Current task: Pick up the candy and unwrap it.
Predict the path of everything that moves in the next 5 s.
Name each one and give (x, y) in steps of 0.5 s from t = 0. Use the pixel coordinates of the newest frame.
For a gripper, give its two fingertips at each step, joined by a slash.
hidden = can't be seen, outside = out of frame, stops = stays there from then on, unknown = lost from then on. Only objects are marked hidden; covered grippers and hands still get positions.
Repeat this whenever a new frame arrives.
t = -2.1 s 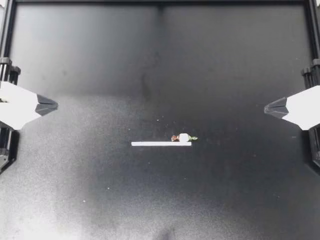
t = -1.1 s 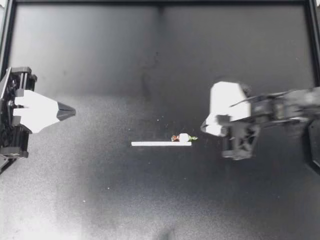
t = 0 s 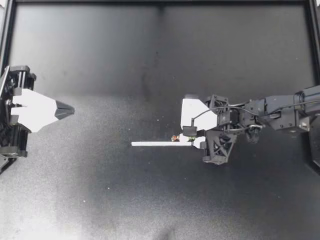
red, white and green candy wrapper: (184, 137) (184, 136) (183, 134) (173, 122) (163, 118) (156, 119) (156, 119) (159, 118) (159, 118) (159, 117) (162, 117)
robot's left gripper: (66, 111)/(66, 111) (66, 111)/(66, 111) (78, 116)/(78, 117) (106, 104)/(106, 132) (132, 105)/(131, 134) (139, 107)/(138, 134) (140, 117)/(140, 123) (137, 117)/(137, 117) (139, 113)/(139, 113) (134, 113)/(134, 113) (136, 116)/(136, 116)
robot's right gripper: (195, 146)/(196, 125) (195, 142)/(195, 137) (196, 133)/(196, 132) (188, 121)/(188, 119) (177, 119)/(177, 117) (171, 119)/(171, 118) (171, 119)/(171, 117) (180, 118)/(180, 116) (175, 115)/(175, 114) (184, 115)/(184, 114) (182, 115)/(182, 114)

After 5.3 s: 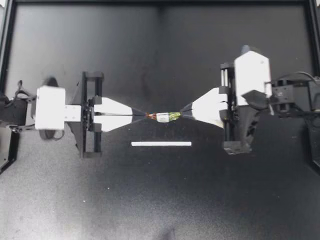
red, white and green candy wrapper: (163, 117) (166, 122) (166, 113) (165, 112) (163, 113) (157, 117) (153, 113) (162, 108) (167, 98) stops
round white candy: hidden hidden hidden hidden hidden hidden hidden hidden (161, 103) (152, 76) (152, 74)
robot's left gripper: (137, 116)/(137, 116) (140, 125)/(140, 125) (142, 114)/(142, 114) (139, 114)/(139, 114) (141, 114)/(141, 114) (140, 114)/(140, 114) (133, 110)/(133, 110) (143, 93)/(143, 93) stops
robot's right gripper: (188, 114)/(188, 109) (192, 107)/(195, 78) (177, 110)/(179, 88) (173, 104)/(171, 80) (170, 115)/(166, 92) (165, 114)/(164, 106) (168, 92)/(168, 92) (187, 84)/(187, 84) (198, 81)/(198, 75) (203, 99)/(204, 74) (205, 103)/(205, 77)

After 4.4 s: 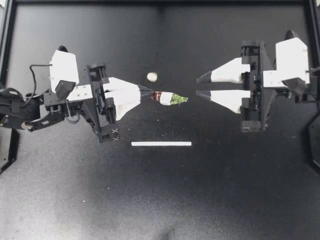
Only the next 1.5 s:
red, white and green candy wrapper: (169, 98) (169, 98) (162, 101) (157, 99)
robot's left gripper: (145, 94)/(145, 94) (145, 94)/(145, 94) (139, 96)/(139, 96) (134, 95)/(134, 95)
robot's right gripper: (201, 97)/(203, 72) (205, 102)/(205, 76) (206, 107)/(205, 81) (213, 111)/(211, 86)

